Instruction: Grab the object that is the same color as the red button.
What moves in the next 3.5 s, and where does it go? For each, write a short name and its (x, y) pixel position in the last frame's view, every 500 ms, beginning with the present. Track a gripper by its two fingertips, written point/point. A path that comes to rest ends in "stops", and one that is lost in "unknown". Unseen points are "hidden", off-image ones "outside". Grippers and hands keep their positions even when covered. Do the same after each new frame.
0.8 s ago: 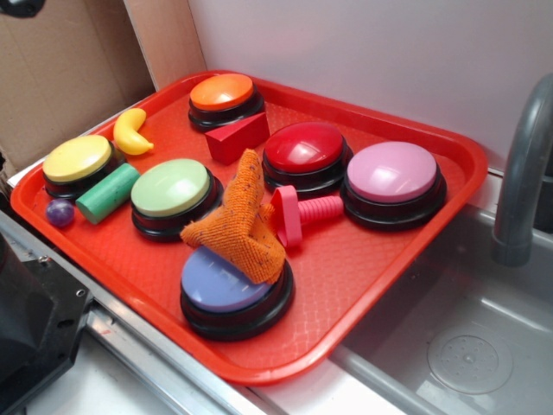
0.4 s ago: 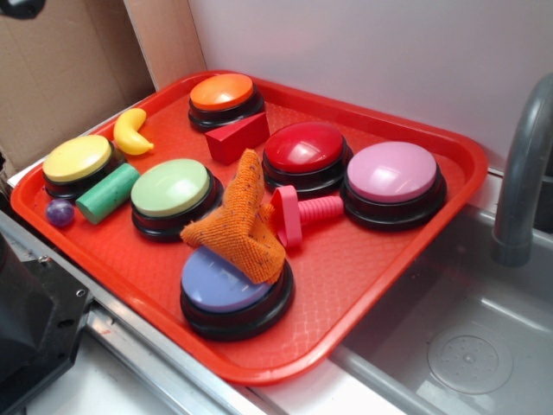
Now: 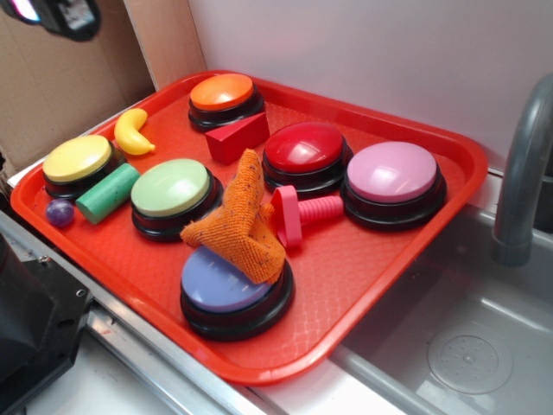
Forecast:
red block: (238, 138) (238, 138) (238, 138) (238, 138) (238, 139) (239, 139) (240, 140) (219, 124)
robot's right gripper: (48, 27)/(88, 38) (127, 65)/(172, 77) (166, 96)/(209, 109) (185, 117)/(227, 131) (193, 132)/(234, 147) (198, 146)/(239, 161) (209, 147)/(238, 158) (181, 122)/(211, 131)

